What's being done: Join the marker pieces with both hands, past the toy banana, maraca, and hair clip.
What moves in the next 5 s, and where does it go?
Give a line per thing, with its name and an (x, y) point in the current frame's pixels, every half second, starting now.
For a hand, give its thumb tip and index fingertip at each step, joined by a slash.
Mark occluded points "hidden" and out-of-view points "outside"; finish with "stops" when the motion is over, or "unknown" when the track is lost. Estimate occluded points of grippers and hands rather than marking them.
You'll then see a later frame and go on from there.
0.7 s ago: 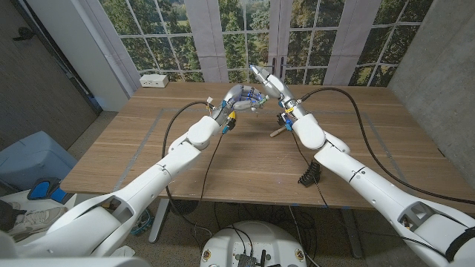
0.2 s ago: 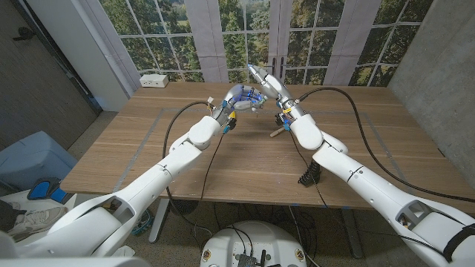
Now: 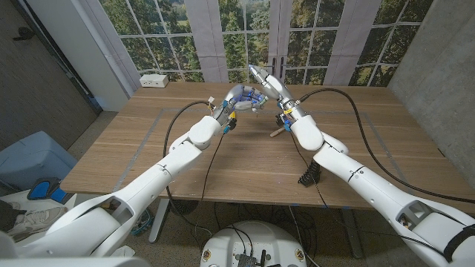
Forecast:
green-capped marker: (260, 102) (261, 103) (259, 105) (257, 108) (254, 112) (251, 119) (248, 124) (244, 130) (241, 133) (240, 137) (239, 139)
left robot hand: (260, 105)/(263, 99) (258, 107)/(262, 101) (255, 109)/(259, 103) (252, 112)/(257, 106) (248, 116)/(254, 111) (246, 121)/(251, 117) (243, 127)/(248, 122) (239, 131)/(244, 128) (236, 134)/(241, 131) (234, 137)/(237, 134) (232, 136)/(234, 132)
right robot hand: (266, 92)/(250, 67) (268, 87)/(256, 63) (270, 81)/(262, 60) (272, 78)/(269, 62) (277, 80)/(278, 67) (284, 85)/(287, 71) (291, 89)/(296, 75) (295, 92)/(301, 79) (298, 92)/(304, 79) stops

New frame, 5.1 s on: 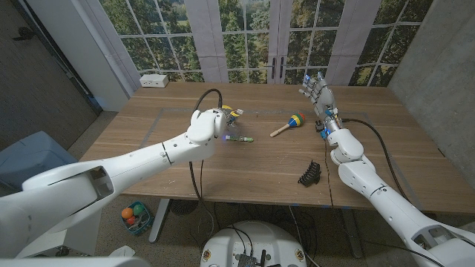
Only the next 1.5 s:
left robot hand: (232, 136)/(233, 132) (249, 128)/(239, 111) (249, 108)/(238, 94) (242, 92)/(237, 84)

